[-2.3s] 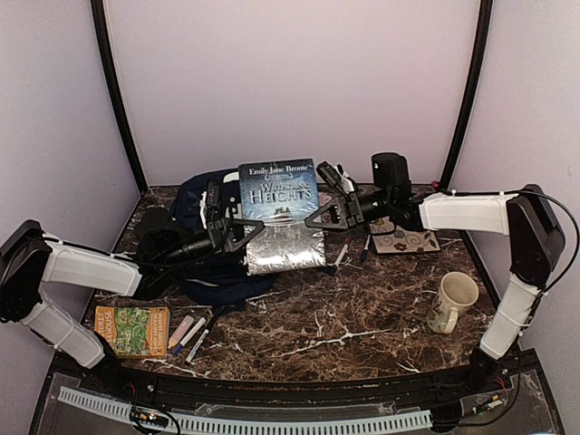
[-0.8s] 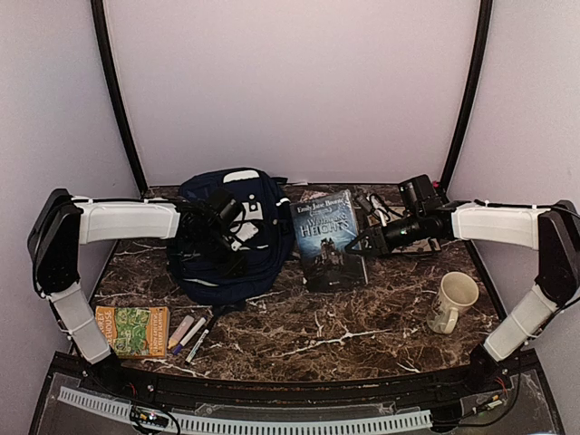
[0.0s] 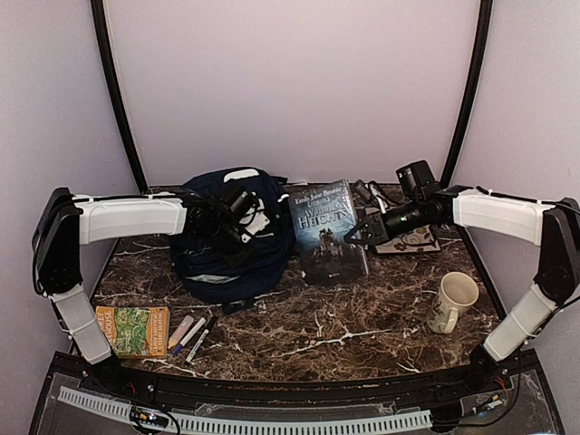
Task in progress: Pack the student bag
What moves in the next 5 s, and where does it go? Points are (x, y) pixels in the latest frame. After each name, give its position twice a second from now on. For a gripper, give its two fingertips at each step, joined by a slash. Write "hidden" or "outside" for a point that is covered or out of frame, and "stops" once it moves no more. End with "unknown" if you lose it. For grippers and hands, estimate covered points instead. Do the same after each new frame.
dark blue Wuthering Heights book: (329, 232) (319, 235) (293, 269) (264, 271) (249, 257) (251, 252) (251, 254) (250, 256) (250, 256) (250, 255) (250, 245)
navy backpack: (231, 236) (233, 233) (236, 232) (244, 236) (250, 242) stops
robot's left gripper: (247, 256)/(247, 257) (243, 207)/(244, 208) (256, 190)/(257, 191) (258, 190)/(259, 191) (256, 193)/(257, 194) (252, 194)/(253, 194) (246, 191)/(247, 192) (241, 188)/(242, 189) stops
robot's right gripper: (347, 238)/(349, 237) (341, 231)/(343, 232) (319, 286)/(321, 289) (276, 260)/(279, 264) (265, 254)/(268, 258) (262, 245)/(273, 256) (264, 264)/(283, 268) (281, 288)/(291, 279) (268, 284)/(273, 267) (262, 293)/(265, 269) (262, 271)/(267, 250)

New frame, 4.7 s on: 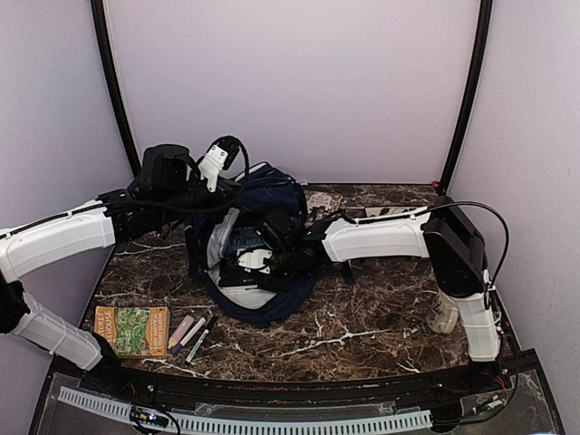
dark blue Wuthering Heights book: (250, 255) (249, 239) (248, 233) hidden hidden hidden hidden hidden hidden hidden hidden
navy backpack: (251, 243) (251, 243) (251, 243) (252, 245) (253, 247) (251, 249) (248, 252) (247, 253) (245, 253) (239, 251) (237, 251)
robot's left gripper: (239, 187)/(240, 187) (239, 187)/(240, 187) (239, 187)/(240, 187) (239, 186)/(240, 187) (259, 204)/(260, 204) (255, 257)/(255, 258) (262, 204)/(280, 216) (302, 209)/(320, 216) (295, 209)/(314, 211) (270, 206)/(289, 208) (277, 203)/(297, 205)
robot's right gripper: (261, 287)/(265, 264) (264, 262)/(270, 243) (258, 257)/(267, 239) (259, 267)/(268, 246) (328, 267)/(336, 251) (345, 218)/(356, 214) (335, 209)/(348, 210) (332, 222)/(344, 226) (326, 222)/(334, 228) (330, 224)/(331, 225) (334, 225)/(334, 226)

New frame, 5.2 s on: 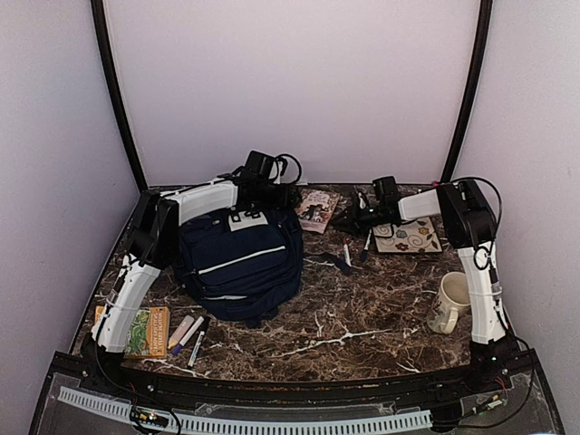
pink Taming of the Shrew book: (314, 210) (314, 210) (314, 210) (314, 210) (314, 210) (314, 210) (316, 212) (321, 217) (330, 229) (338, 241) (339, 242)
robot's left gripper: (281, 200)/(302, 201) (277, 206)/(297, 206) (264, 212)/(284, 213) (262, 214)/(280, 215) (265, 216)/(284, 217) (249, 208)/(269, 208) (247, 210)/(267, 210) (248, 208)/(268, 208) (251, 208)/(270, 207) (279, 216)/(296, 214) (303, 236)/(320, 231)
robot's right gripper: (332, 223)/(336, 227) (318, 208)/(324, 211) (306, 215)/(319, 215) (323, 238)/(332, 233) (332, 243)/(340, 234) (320, 238)/(325, 226) (321, 232)/(323, 227) (329, 232)/(330, 231) (333, 236)/(333, 236) (340, 246)/(340, 245) (355, 250)/(362, 239)

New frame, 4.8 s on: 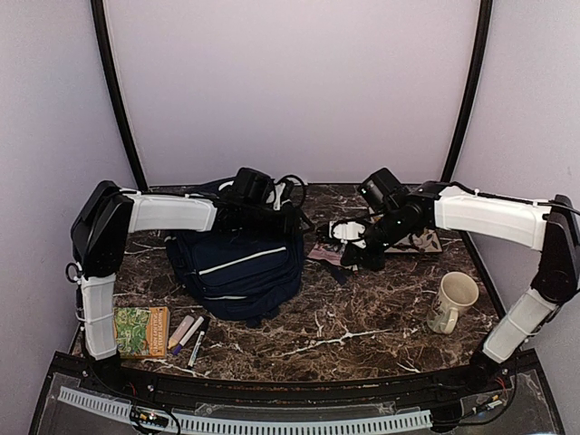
pink Taming of the Shrew book: (339, 242) (339, 242) (339, 242) (339, 242) (336, 239) (334, 230) (334, 214) (338, 186) (329, 178) (305, 203) (290, 221)
robot's left gripper: (296, 231)/(312, 228) (313, 232)/(330, 227) (312, 237)/(329, 232) (312, 238)/(328, 234) (311, 239)/(328, 235) (312, 240)/(328, 236) (312, 240)/(328, 237) (301, 230)/(321, 228) (267, 194)/(287, 193) (267, 229)/(278, 232) (278, 223)/(280, 223)
robot's right gripper: (344, 263)/(344, 262) (360, 242)/(373, 238) (354, 252)/(368, 257) (348, 249)/(362, 256) (344, 241)/(354, 251) (341, 219)/(349, 228) (341, 220)/(344, 223) (347, 197)/(348, 198) (354, 177)/(355, 177) (322, 205)/(322, 204) (307, 221)/(306, 221)

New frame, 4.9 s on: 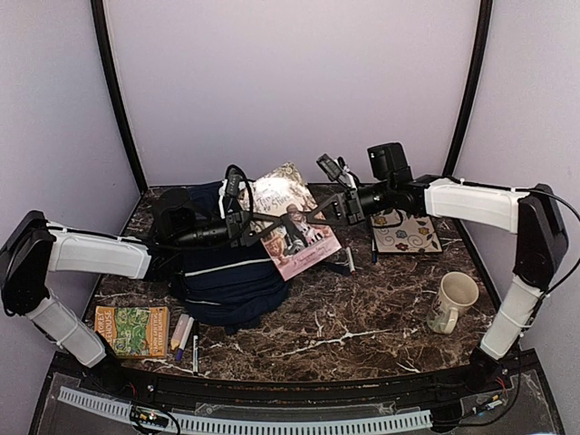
navy backpack: (229, 254) (229, 254) (229, 254) (229, 254) (230, 253) (230, 250) (231, 245) stops
pink Taming of the Shrew book: (290, 221) (290, 221) (289, 222) (311, 215) (331, 220) (335, 226) (336, 221) (339, 239) (344, 244) (352, 231) (354, 233)
robot's left gripper: (277, 222)/(280, 222) (280, 222)/(280, 223) (277, 220)/(277, 221) (264, 214)/(277, 215) (236, 264)/(251, 278) (235, 270)/(244, 284) (247, 242)/(248, 243) (250, 215)/(251, 217) (274, 247)/(279, 254) (281, 270)/(288, 279) (276, 262)/(281, 270)
robot's right gripper: (307, 220)/(307, 220) (299, 238)/(298, 237) (308, 246)/(307, 246) (318, 234)/(318, 234) (348, 246)/(348, 246) (348, 246)/(348, 246) (348, 239)/(349, 239) (346, 271)/(347, 271) (366, 255)/(367, 255) stops

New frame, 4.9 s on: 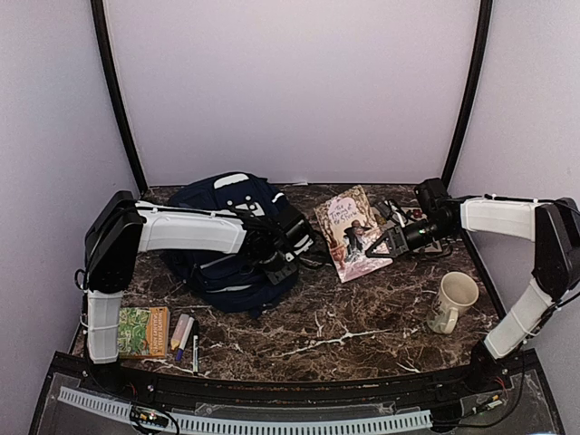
navy backpack: (232, 242) (231, 241) (236, 236) (240, 235) (243, 236) (243, 238) (243, 239) (243, 240) (242, 243) (243, 245) (244, 248)
pink Taming of the Shrew book: (353, 234) (355, 229) (344, 227) (311, 238) (272, 247) (258, 242) (249, 238) (249, 236) (249, 237) stops
robot's left gripper: (276, 263)/(281, 269) (275, 262)/(275, 263) (273, 203)/(274, 203) (273, 192)/(274, 192) (268, 179)/(268, 180) (267, 190)/(267, 191) (269, 195)/(270, 196) (269, 199)/(269, 200) (263, 202)/(264, 202) (264, 203)/(265, 204) (268, 215)/(269, 216)
robot's right gripper: (367, 253)/(368, 253) (369, 251)/(370, 251) (364, 238)/(365, 238) (333, 276)/(333, 277) (286, 264)/(287, 265) (254, 251)/(255, 252) (245, 249)/(246, 250) (246, 238)/(257, 240) (258, 251)/(274, 248) (261, 271)/(273, 269) (288, 296)/(292, 291)

